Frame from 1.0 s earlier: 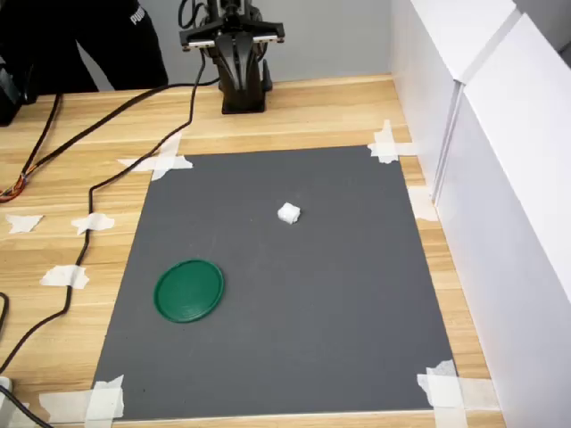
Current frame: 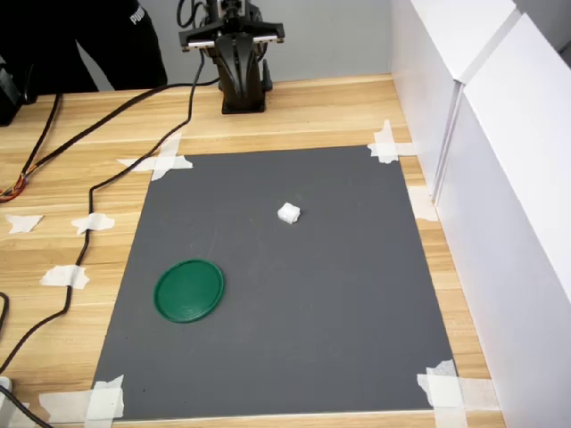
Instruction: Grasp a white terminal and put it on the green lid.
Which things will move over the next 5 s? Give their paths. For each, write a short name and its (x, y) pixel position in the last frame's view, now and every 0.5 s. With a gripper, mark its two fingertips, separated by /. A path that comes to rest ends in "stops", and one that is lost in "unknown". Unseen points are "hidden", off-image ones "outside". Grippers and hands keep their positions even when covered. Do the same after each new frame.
gripper: (243, 98)/(243, 98) (246, 81)/(246, 81) (261, 64)/(257, 66) (269, 64)/(237, 83) (284, 45)/(242, 67) (298, 82)/(255, 108) (301, 118)/(268, 147) (299, 142)/(270, 173) (302, 165)/(275, 198) (299, 170)/(274, 200) (297, 183)/(272, 212)

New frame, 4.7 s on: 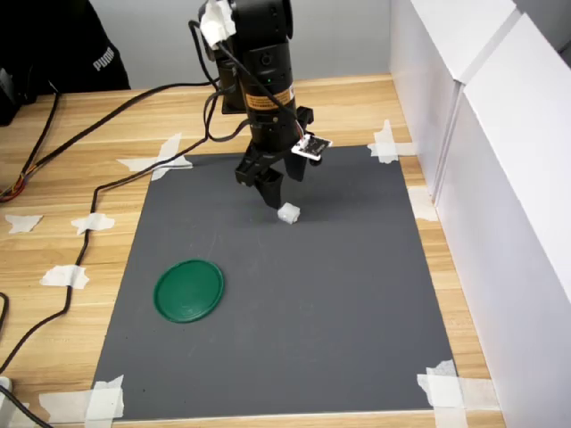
white terminal block: (289, 213) (289, 213) (289, 213) (289, 213) (288, 213) (278, 202) (178, 224) (181, 272) (188, 281) stops
gripper: (297, 177)/(272, 206) (300, 187)/(276, 217) (303, 195)/(279, 225) (303, 200)/(279, 230) (293, 209)/(282, 222) (278, 197)/(263, 211) (190, 222)/(167, 235) (191, 266)/(170, 279) (197, 274)/(178, 287) (205, 267)/(169, 291) (194, 217)/(151, 235)

